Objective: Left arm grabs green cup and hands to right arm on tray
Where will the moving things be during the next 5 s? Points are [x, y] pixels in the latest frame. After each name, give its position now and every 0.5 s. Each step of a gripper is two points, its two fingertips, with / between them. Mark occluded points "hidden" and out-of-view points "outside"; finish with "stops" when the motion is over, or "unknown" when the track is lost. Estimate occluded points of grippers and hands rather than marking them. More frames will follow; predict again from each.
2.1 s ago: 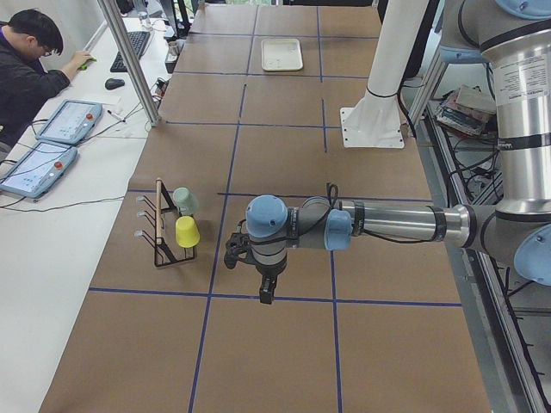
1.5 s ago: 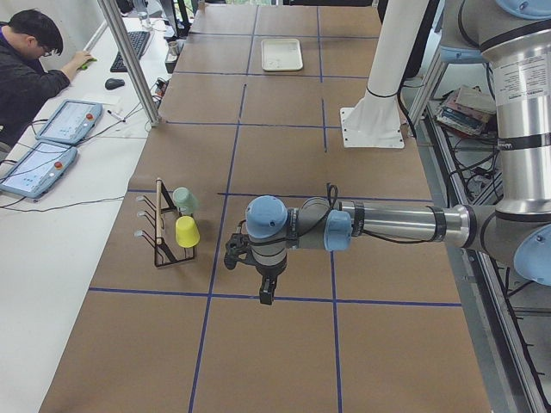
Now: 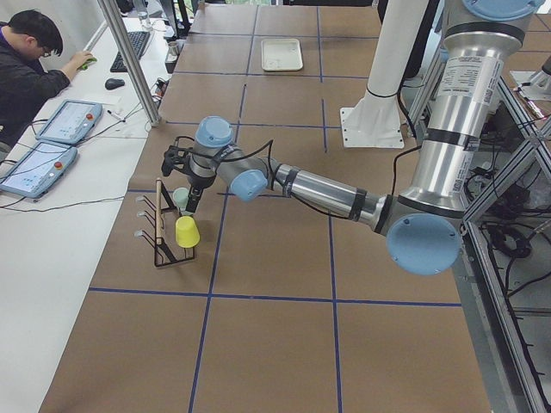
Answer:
robot's left gripper: [191, 210]/[199, 186] [178, 200]/[183, 178] [179, 200]/[184, 180] [178, 205]/[183, 185] stops

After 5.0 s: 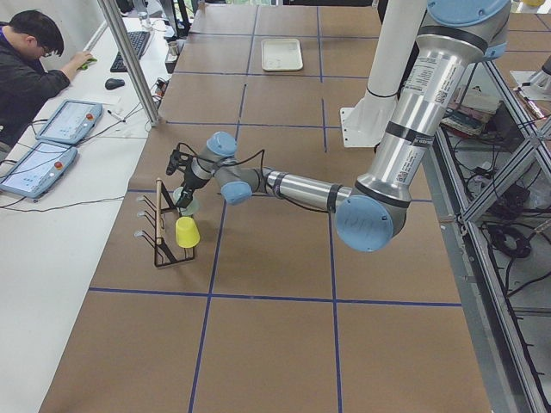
pale green cup: [185, 200] [183, 194] [181, 188] [185, 175] [197, 155] [208, 135] [235, 113] hidden hidden hidden [288, 59]
robot's left gripper: [179, 206]/[184, 187] [178, 205]/[182, 191] [174, 197]/[179, 183] [173, 174]/[178, 160] [182, 159]/[184, 144] [203, 145]/[202, 130] [229, 122]/[225, 106] [252, 98]/[248, 81] [266, 82]/[261, 66] [277, 75]/[273, 60] [282, 73]/[277, 58]
robot's right gripper: [291, 8]/[288, 1] [291, 8]/[288, 1] [291, 8]/[288, 1] [291, 8]/[288, 1] [287, 8]/[285, 2] [279, 15]/[278, 11] [272, 21]/[273, 22] [270, 26]/[271, 34] [280, 21]/[280, 38] [289, 24]/[290, 45] [286, 32]/[288, 53]

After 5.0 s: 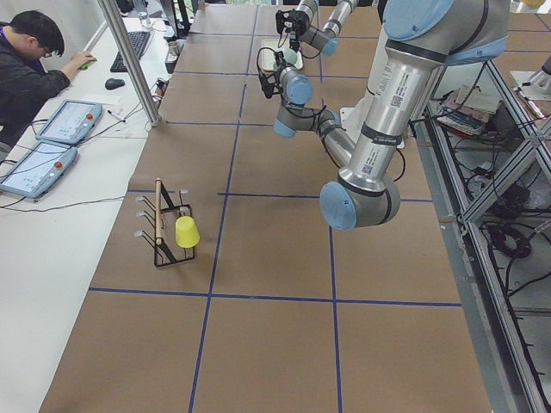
pale green cup: [288, 59] [289, 57] [290, 57] [290, 57] [290, 57] [290, 57] [290, 57] [289, 57] [285, 56] [278, 53] [270, 51]
robot's left gripper: [282, 73]/[277, 58] [283, 72]/[278, 57] [283, 72]/[279, 56] [283, 72]/[279, 56] [283, 72]/[279, 56] [283, 72]/[279, 56] [283, 74]/[278, 56] [282, 78]/[275, 56] [262, 89]/[255, 67] [245, 125]/[241, 103] [231, 165]/[234, 144]
robot's right gripper: [286, 32]/[288, 54] [283, 35]/[285, 57] [280, 37]/[282, 58] [279, 39]/[281, 58] [280, 46]/[281, 59] [280, 51]/[281, 56] [281, 53]/[281, 54] [281, 52]/[282, 53] [280, 61]/[280, 62] [267, 67]/[267, 68] [267, 58]/[268, 58]

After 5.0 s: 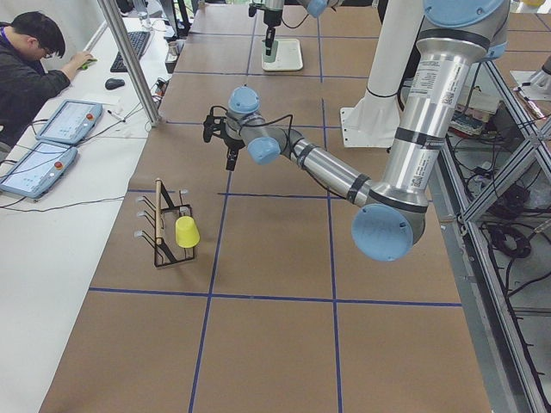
pale green cup: [269, 51] [268, 33] [269, 22] [272, 27] [275, 32] [277, 39] [280, 46] stops
robot's left gripper: [230, 169]/[233, 148] [217, 218]/[230, 196] [238, 276]/[249, 247] [255, 286]/[263, 255] [255, 285]/[263, 254] [255, 284]/[263, 253] [255, 284]/[263, 253] [254, 284]/[263, 253] [253, 283]/[262, 253] [256, 291]/[264, 260] [264, 296]/[271, 265]
robot's right gripper: [268, 56]/[268, 56] [268, 38]/[268, 38] [270, 27]/[270, 26] [276, 29]/[275, 28] [275, 40]/[275, 40] [279, 49]/[279, 49] [279, 53]/[279, 50] [278, 46]/[277, 38] [281, 21]/[278, 13] [290, 7]/outside [294, 7]/outside

